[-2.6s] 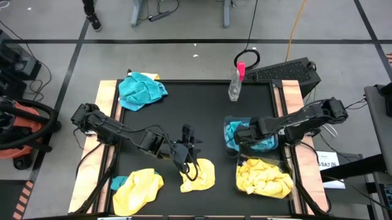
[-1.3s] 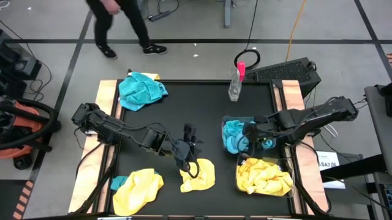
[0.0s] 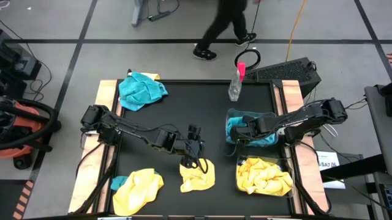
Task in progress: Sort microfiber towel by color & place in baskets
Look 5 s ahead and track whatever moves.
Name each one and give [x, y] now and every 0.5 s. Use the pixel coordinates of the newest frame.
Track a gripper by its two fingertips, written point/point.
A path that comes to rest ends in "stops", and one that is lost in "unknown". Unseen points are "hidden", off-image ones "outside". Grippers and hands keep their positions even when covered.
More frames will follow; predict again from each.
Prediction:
teal microfiber towel: [141, 90] [141, 90] [141, 90] [141, 90] [141, 90] [141, 90] [141, 90] [141, 90] [142, 88] [159, 96] [174, 113]
left gripper: [201, 158]/[204, 150] [199, 152]/[202, 144] [197, 147]/[199, 138] [190, 132]/[191, 123] [172, 113]/[170, 103] [161, 108]/[157, 97] [157, 104]/[151, 93] [152, 98]/[149, 92] [151, 89]/[149, 86] [155, 90]/[154, 87] [169, 105]/[168, 102]
right gripper: [236, 133]/[236, 129] [237, 134]/[237, 130] [238, 134]/[238, 131] [238, 139]/[237, 135] [235, 153]/[235, 145] [232, 164]/[232, 153] [231, 166]/[230, 154] [230, 166]/[229, 154] [227, 166]/[225, 154] [225, 166]/[222, 155] [224, 167]/[222, 155]

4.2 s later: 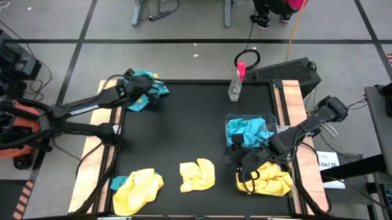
teal microfiber towel: [143, 87] [170, 102] [177, 121] [180, 124] [182, 124] [184, 124] [191, 123] [207, 135] [210, 141] stops
left gripper: [151, 86]/[149, 82] [159, 94]/[158, 90] [175, 112]/[175, 109] [183, 123]/[183, 120] [183, 125]/[184, 122] [185, 124]/[185, 121] [192, 124]/[193, 121] [204, 135]/[205, 132] [207, 140]/[208, 137] [207, 143]/[208, 139] [204, 144]/[209, 135]
right gripper: [225, 166]/[223, 154] [224, 167]/[222, 155] [224, 167]/[222, 155] [225, 168]/[222, 156] [225, 168]/[222, 156] [225, 168]/[222, 156] [225, 168]/[222, 155] [219, 160]/[223, 149] [213, 155]/[218, 145] [209, 150]/[213, 142] [211, 145]/[213, 143]

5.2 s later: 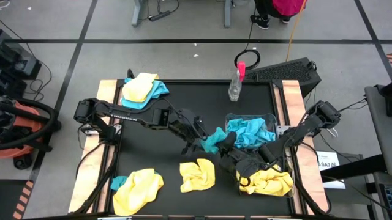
teal microfiber towel: [214, 141] [228, 130] [249, 122] [258, 127] [257, 130] [256, 130] [255, 132] [256, 133] stops
left gripper: [203, 144]/[208, 133] [203, 144]/[208, 131] [202, 143]/[206, 130] [201, 144]/[205, 131] [197, 146]/[202, 133] [192, 150]/[197, 137] [190, 155]/[195, 143] [188, 158]/[194, 147] [187, 161]/[193, 150] stops
right gripper: [215, 145]/[217, 143] [227, 133]/[229, 130] [248, 128]/[251, 126] [254, 129]/[257, 126] [252, 132]/[254, 129] [252, 132]/[254, 129] [250, 134]/[252, 130] [249, 134]/[251, 130] [249, 134]/[251, 130] stops

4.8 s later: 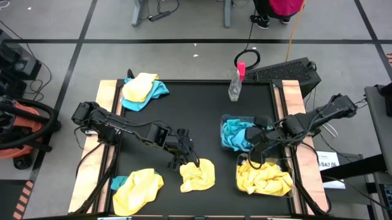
left gripper: [187, 161]/[193, 150] [187, 161]/[193, 150] [188, 161]/[194, 150] [190, 164]/[197, 153] [192, 168]/[200, 157] [193, 173]/[201, 162] [192, 178]/[201, 167] [192, 180]/[200, 169] [193, 180]/[201, 170] [196, 178]/[202, 171] [200, 176]/[203, 172]
right gripper: [247, 134]/[249, 130] [247, 138]/[248, 134] [242, 147]/[244, 143] [239, 156]/[240, 149] [236, 165]/[237, 154] [234, 171]/[236, 157] [234, 171]/[235, 158] [234, 171]/[235, 158] [234, 174]/[233, 160] [234, 178]/[231, 165] [234, 180]/[231, 168]

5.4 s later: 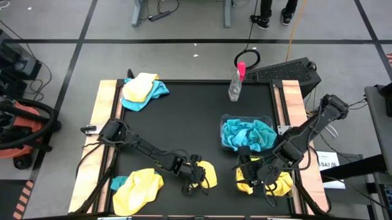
yellow microfiber towel: [202, 175] [212, 172] [219, 171] [224, 171] [225, 172] [225, 174] [225, 174] [227, 174] [230, 176] [242, 183] [256, 189]
left gripper: [202, 175]/[204, 171] [207, 171]/[209, 168] [213, 170]/[215, 167] [217, 170]/[219, 167] [219, 170]/[220, 167] [219, 171]/[221, 167] [216, 175]/[221, 165] [213, 179]/[219, 168] [208, 181]/[215, 170] [198, 177]/[204, 166] [193, 176]/[200, 165]
right gripper: [235, 182]/[232, 169] [236, 185]/[233, 172] [236, 187]/[232, 174] [234, 187]/[228, 174] [230, 183]/[224, 172] [225, 177]/[221, 171] [222, 176]/[222, 173] [225, 177]/[225, 174] [230, 178]/[230, 176] [246, 183]/[245, 181] [258, 187]/[258, 185]

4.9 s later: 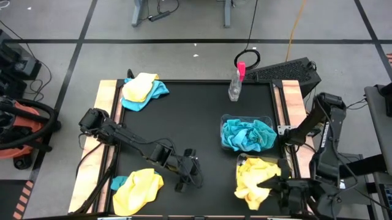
yellow microfiber towel: [254, 188] [261, 188] [262, 185] [261, 182] stops
left gripper: [194, 175]/[200, 164] [192, 176]/[199, 165] [191, 175]/[198, 164] [191, 175]/[198, 164] [191, 175]/[198, 164] [191, 175]/[198, 164] [191, 175]/[198, 164] [191, 175]/[198, 164] [182, 174]/[190, 163] [169, 175]/[178, 165] [153, 179]/[164, 170]
right gripper: [257, 186]/[257, 184] [266, 186]/[261, 181] [268, 183]/[260, 177] [261, 180]/[254, 174] [256, 179]/[250, 173] [253, 180]/[248, 174] stops

